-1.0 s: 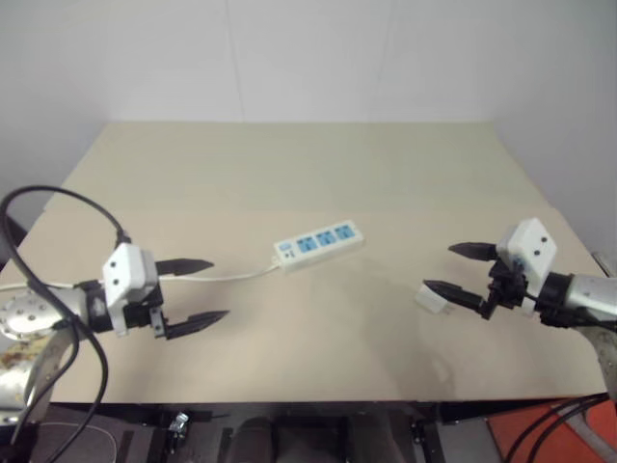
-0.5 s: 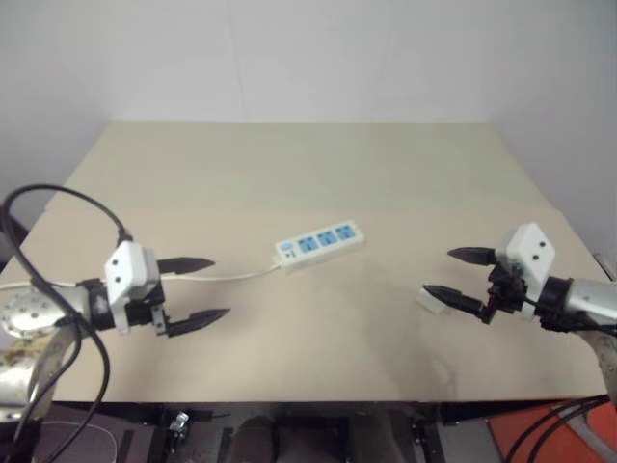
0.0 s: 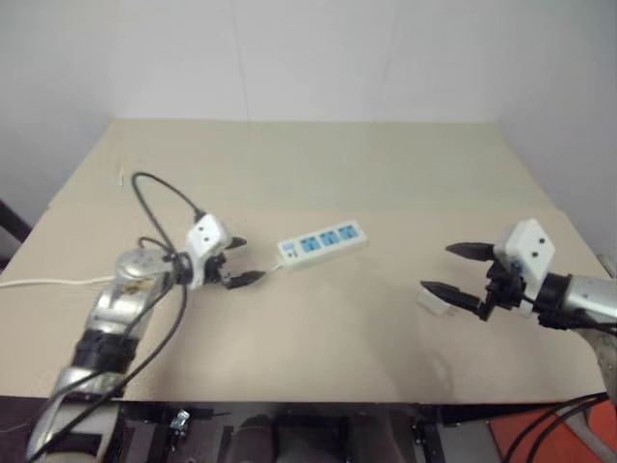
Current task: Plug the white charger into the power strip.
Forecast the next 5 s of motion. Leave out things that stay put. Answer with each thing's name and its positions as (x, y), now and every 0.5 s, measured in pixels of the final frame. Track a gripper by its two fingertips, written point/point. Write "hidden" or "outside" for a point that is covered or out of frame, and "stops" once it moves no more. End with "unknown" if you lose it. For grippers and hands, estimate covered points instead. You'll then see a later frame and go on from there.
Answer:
white power strip with blue sockets: (319, 244) (305, 267) (302, 283) (303, 284) (303, 288) (305, 298) (314, 311) (319, 315) stops
white charger: (433, 299) (433, 299) (433, 299) (433, 299) (433, 299) (433, 299) (435, 300) (441, 302) (441, 302) (441, 302) (411, 276)
left gripper: (247, 241)/(266, 273) (248, 287)/(256, 300) (254, 287)/(261, 307) (270, 265)/(284, 305) (274, 278)/(288, 314) (276, 286)/(287, 321) (285, 294)/(291, 332) (293, 297)/(296, 336) stops
right gripper: (444, 248)/(419, 282) (444, 249)/(419, 284) (443, 247)/(417, 283) (439, 245)/(414, 281) (437, 241)/(412, 277) (436, 233)/(412, 270) (429, 239)/(412, 268) (415, 257)/(409, 264) (424, 288)/(418, 301) (419, 299)/(412, 310) (396, 268)/(389, 276)

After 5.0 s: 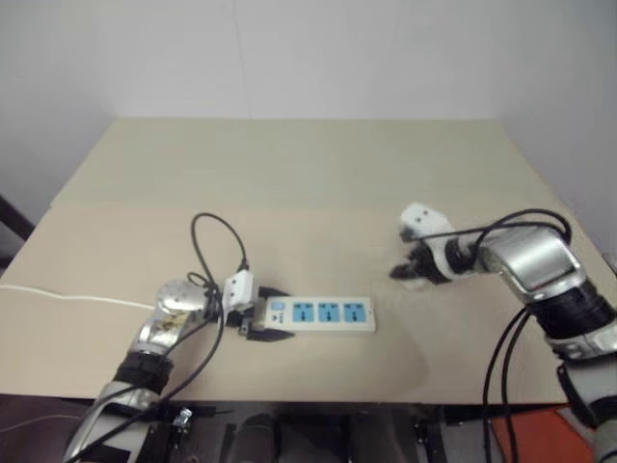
white charger: (411, 276) (345, 248) (308, 281) (296, 293) (298, 298) (307, 303) (302, 302) stops
left gripper: (291, 296)/(295, 334) (290, 296)/(294, 334) (288, 296)/(293, 334) (288, 296)/(293, 335) (290, 298)/(295, 337) (292, 299)/(297, 339) (289, 299)/(294, 338) (288, 300)/(293, 338) (282, 297)/(287, 336) (253, 280)/(260, 324) (232, 276)/(241, 323)
right gripper: (396, 268)/(389, 276) (335, 231)/(329, 242) (298, 265)/(293, 281) (287, 280)/(281, 296) (289, 285)/(284, 302) (296, 290)/(292, 308) (295, 289)/(290, 313) (295, 289)/(290, 321) (305, 286)/(300, 327) (349, 277)/(345, 317) (381, 270)/(376, 312)

